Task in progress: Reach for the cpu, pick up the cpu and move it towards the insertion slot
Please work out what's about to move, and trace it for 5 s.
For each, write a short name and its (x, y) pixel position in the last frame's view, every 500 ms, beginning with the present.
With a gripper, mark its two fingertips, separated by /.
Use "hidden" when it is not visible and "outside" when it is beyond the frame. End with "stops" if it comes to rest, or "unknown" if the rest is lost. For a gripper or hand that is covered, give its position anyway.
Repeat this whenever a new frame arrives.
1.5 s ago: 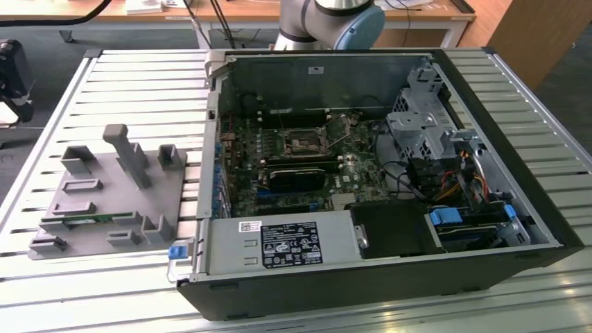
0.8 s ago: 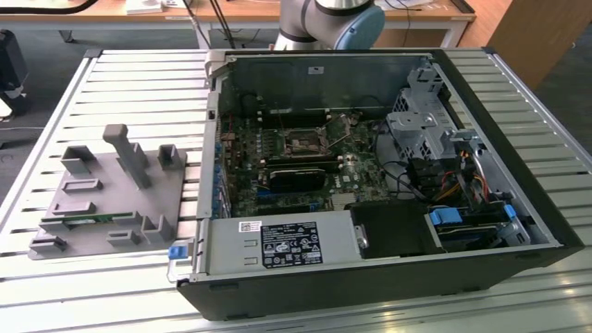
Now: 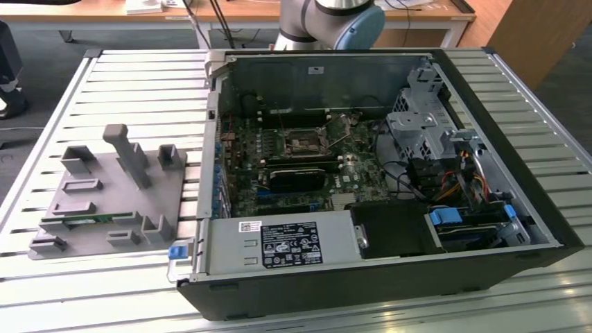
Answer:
square silver CPU: (0, 105) hidden hidden hidden hidden hidden hidden (6, 70) (10, 70) (14, 70) (19, 70)
gripper: (19, 101)/outside (16, 97)/outside (12, 92)/outside (3, 82)/outside outside (2, 70)/outside (21, 69)/outside (38, 69)/outside (43, 69)/outside (48, 69)/(4, 70) (53, 69)/(9, 70)

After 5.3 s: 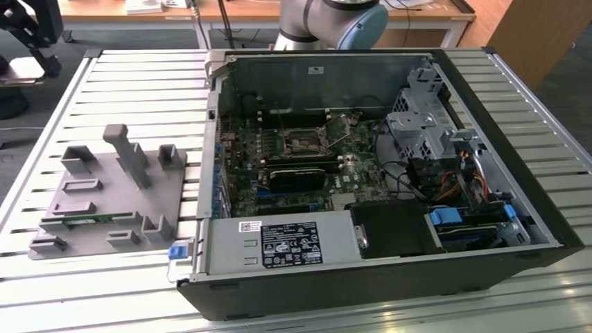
square silver CPU: (22, 70) (28, 70) (34, 70) (40, 70) (44, 70) (48, 70) (53, 70) (58, 69) (72, 69) (89, 69) (105, 69)
gripper: (56, 69)/(12, 70) (61, 69)/(18, 70) (67, 68)/(24, 70) (73, 68)/(30, 70) (77, 68)/(35, 70) (81, 68)/(38, 70) (85, 68)/(42, 69) (90, 68)/(48, 69) (98, 68)/(56, 69) (113, 68)/(72, 69) (133, 67)/(92, 69)

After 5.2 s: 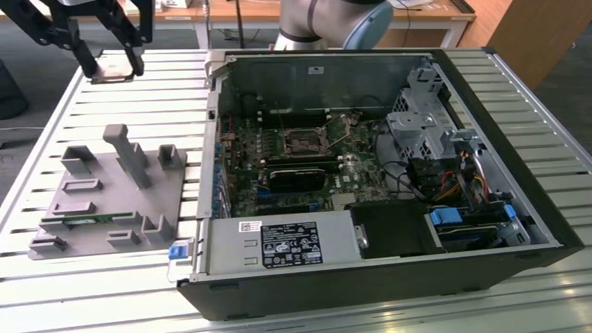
square silver CPU: (112, 68) (133, 69) (153, 70) (174, 71) (194, 71) (215, 72) (234, 75) (253, 80) (264, 80) (273, 78) (280, 74)
gripper: (141, 67)/(101, 69) (162, 67)/(122, 69) (181, 68)/(143, 69) (201, 69)/(163, 71) (219, 69)/(183, 72) (238, 71)/(202, 73) (256, 74)/(221, 77) (273, 77)/(240, 80) (284, 79)/(251, 81) (296, 78)/(264, 80) (299, 73)/(267, 75)

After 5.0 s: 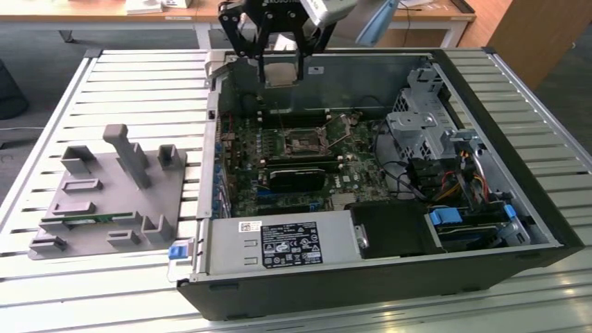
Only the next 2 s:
square silver CPU: (280, 74) (284, 68) (290, 64) (299, 62) (304, 61)
gripper: (299, 73)/(267, 75) (301, 67)/(270, 69) (306, 64)/(276, 66) (316, 62)/(286, 64) (323, 60)/(295, 62)

